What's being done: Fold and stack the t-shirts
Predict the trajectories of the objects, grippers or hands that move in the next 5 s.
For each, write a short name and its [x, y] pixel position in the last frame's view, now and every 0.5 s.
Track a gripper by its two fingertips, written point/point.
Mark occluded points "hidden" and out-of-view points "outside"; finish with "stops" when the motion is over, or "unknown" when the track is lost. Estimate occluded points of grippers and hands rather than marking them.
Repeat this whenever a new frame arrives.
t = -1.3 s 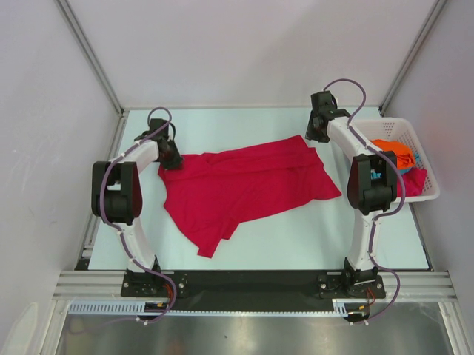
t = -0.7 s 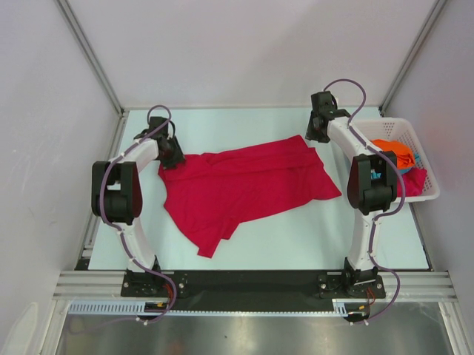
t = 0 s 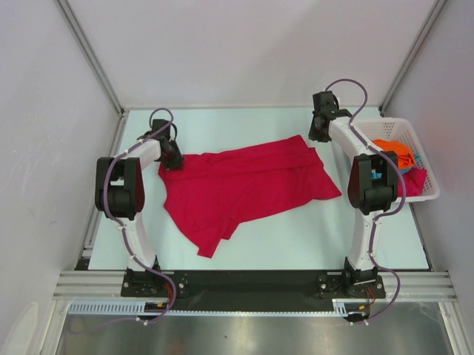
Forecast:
robot's left gripper: [182, 168]/[182, 168] [180, 160]/[180, 160] [186, 185]/[186, 185] [183, 191]/[190, 189] [183, 174]/[193, 171] [189, 177]/[197, 174] [198, 186]/[206, 184] [205, 196]/[213, 195] [206, 170]/[215, 169] [194, 169]/[201, 167] [195, 183]/[201, 181]

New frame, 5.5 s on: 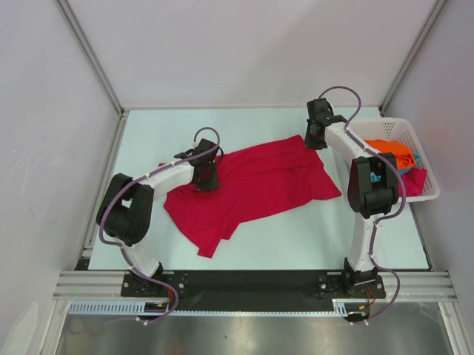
robot's left gripper: [210, 189]/[216, 189] [209, 195]/[215, 194] [201, 173]/[208, 172] [193, 186]/[198, 185] [190, 202]/[195, 201] [187, 204]/[191, 202] [169, 182]/[173, 180] [164, 184]/[167, 182] [162, 184]/[175, 175] [167, 184]/[177, 177] [170, 182]/[177, 177]

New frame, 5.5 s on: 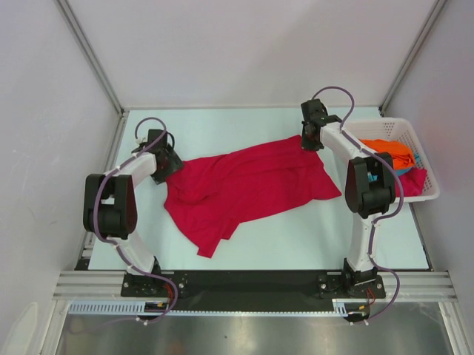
robot's left gripper: [165, 180]/[180, 170] [167, 178]/[177, 171] [170, 176]/[170, 176] [158, 167]/[158, 167] [156, 164]/[163, 159] [156, 169]/[169, 159] [158, 172]/[171, 161] [160, 173]/[173, 163] [181, 179]/[195, 171] [197, 193]/[212, 187] [196, 192]/[211, 186]
robot's right gripper: [309, 149]/[310, 150] [309, 150]/[310, 150] [310, 150]/[310, 150] [310, 150]/[310, 150] [309, 150]/[311, 150] [305, 149]/[308, 149] [307, 166]/[310, 167] [308, 164]/[308, 164] [297, 149]/[300, 150] [282, 158]/[285, 158] [279, 164]/[283, 164]

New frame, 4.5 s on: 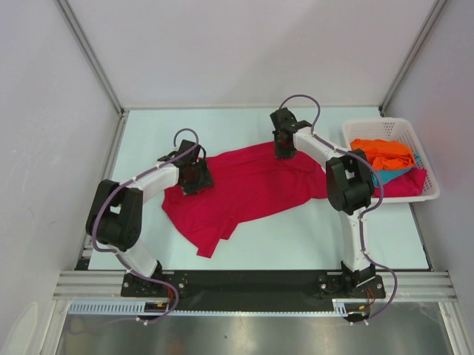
robot's left gripper: [197, 192]/[212, 187] [196, 192]/[211, 186] [196, 193]/[211, 187] [196, 195]/[211, 189] [190, 200]/[206, 194] [188, 220]/[205, 214] [194, 253]/[211, 248] [200, 260]/[217, 256] [211, 254]/[222, 251] [215, 247]/[215, 247] [204, 211]/[204, 211]
robot's right gripper: [281, 158]/[284, 158] [279, 164]/[283, 164] [280, 165]/[280, 165] [286, 171]/[286, 171] [285, 170]/[289, 170] [294, 183]/[299, 183] [298, 191]/[303, 192] [299, 190]/[304, 191] stops

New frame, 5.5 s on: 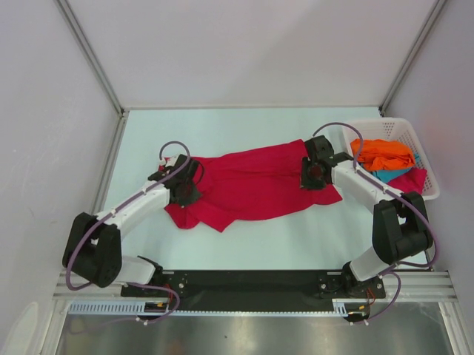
red t-shirt: [244, 185] [245, 180] [245, 179] [245, 179] [245, 179] [245, 179] [244, 179] [242, 178] [239, 176] stops
robot's left gripper: [194, 200]/[194, 200] [179, 189]/[179, 189] [174, 193]/[181, 189] [168, 193]/[186, 180] [171, 206]/[190, 195] [183, 210]/[202, 201] stops
robot's right gripper: [302, 187]/[307, 188] [304, 185]/[310, 186] [305, 184]/[312, 185] [309, 192]/[320, 195] [312, 197]/[323, 200] [313, 201]/[324, 204] [318, 201]/[318, 201] [312, 170]/[312, 170] [310, 161]/[310, 161] [308, 153]/[308, 153] [304, 153]/[308, 153]

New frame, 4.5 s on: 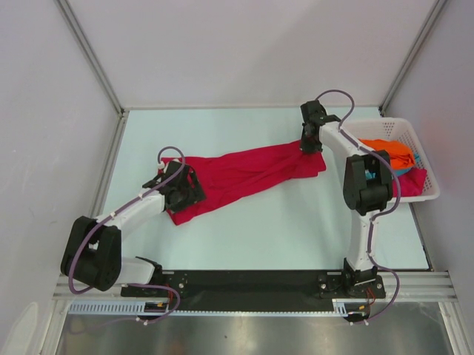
robot's left gripper: [185, 207]/[204, 198] [184, 207]/[203, 198] [192, 204]/[211, 197] [209, 202]/[230, 203] [211, 200]/[216, 201] [201, 202]/[219, 202] [199, 199]/[217, 200] [203, 203]/[211, 203] [208, 202]/[208, 202] [206, 173]/[206, 173] [189, 171]/[202, 169]
robot's right gripper: [308, 153]/[308, 153] [304, 153]/[308, 153] [294, 154]/[299, 155] [295, 162]/[301, 162] [298, 161]/[304, 162] [298, 161]/[304, 162] [298, 161]/[304, 162] stops

